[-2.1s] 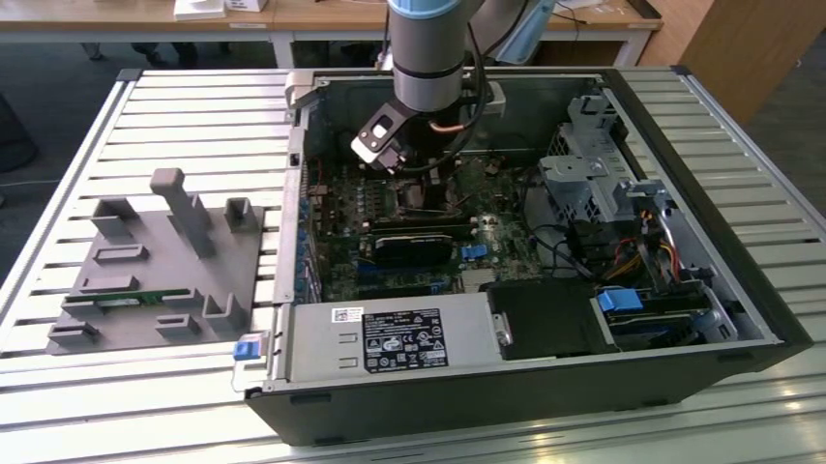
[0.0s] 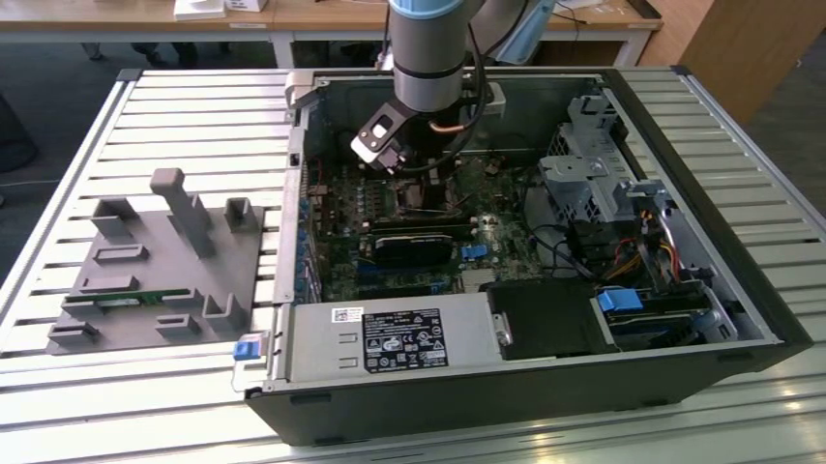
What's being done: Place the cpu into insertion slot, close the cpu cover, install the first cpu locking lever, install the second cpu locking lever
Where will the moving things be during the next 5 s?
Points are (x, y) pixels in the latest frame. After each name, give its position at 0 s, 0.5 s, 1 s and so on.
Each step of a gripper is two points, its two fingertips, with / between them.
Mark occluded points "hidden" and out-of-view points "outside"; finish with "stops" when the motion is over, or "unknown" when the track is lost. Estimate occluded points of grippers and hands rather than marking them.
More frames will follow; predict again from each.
gripper: (428, 216)/(424, 194) (428, 216)/(424, 194) (428, 216)/(424, 194) (429, 216)/(425, 194) (429, 217)/(424, 192) (429, 218)/(424, 191) (429, 217)/(424, 190) (430, 213)/(425, 187) (429, 208)/(425, 187) (427, 203)/(426, 193) (427, 198)/(426, 197)

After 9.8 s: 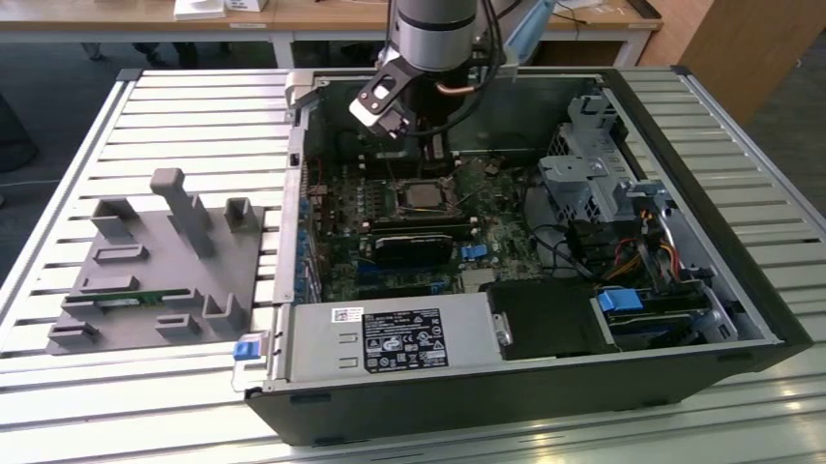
gripper: (428, 184)/(428, 183) (429, 188)/(429, 188) (431, 189)/(431, 189) (434, 187)/(434, 186) (435, 183)/(435, 183) (442, 183)/(442, 183) (447, 183)/(447, 182) (448, 181)/(448, 180) (450, 180)/(450, 180) (455, 180)/(455, 180) (459, 180)/(459, 180)

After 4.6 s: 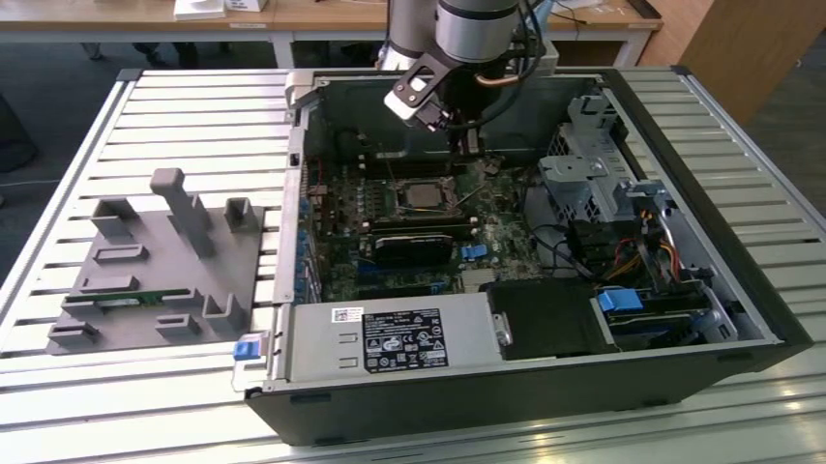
gripper: (456, 180)/(456, 180) (460, 180)/(459, 179) (462, 180)/(462, 179) (463, 179)/(463, 179) (465, 179)/(464, 178) (468, 178)/(468, 178) (471, 178)/(471, 178) (474, 177)/(474, 177) stops

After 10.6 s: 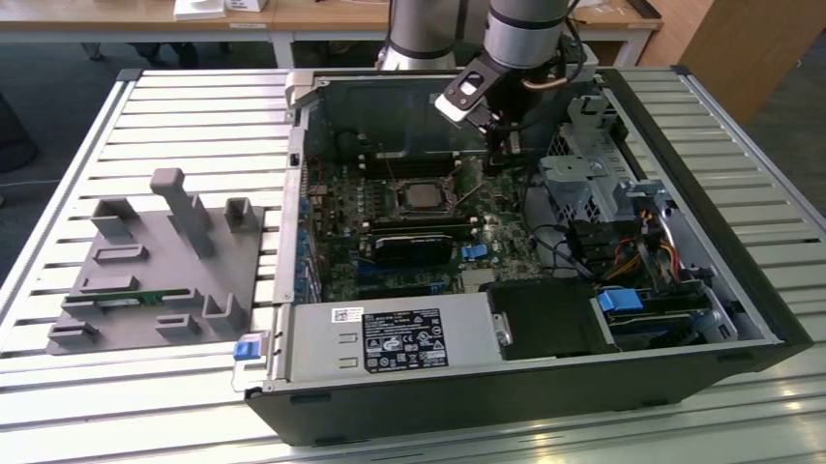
metal CPU socket cover: (462, 184) (461, 183) (460, 181) (458, 181) (457, 180) (455, 179) (453, 178) (446, 182) (438, 187) (431, 191) (423, 196)
gripper: (491, 178)/(490, 178) (488, 179)/(488, 178) (485, 179)/(485, 178) (482, 179)/(482, 179) (478, 179)/(478, 179) (474, 179)/(473, 179) (469, 180)/(469, 179) (463, 180)/(463, 180) (458, 180)/(458, 180) (453, 180)/(453, 180) (449, 181)/(449, 181)

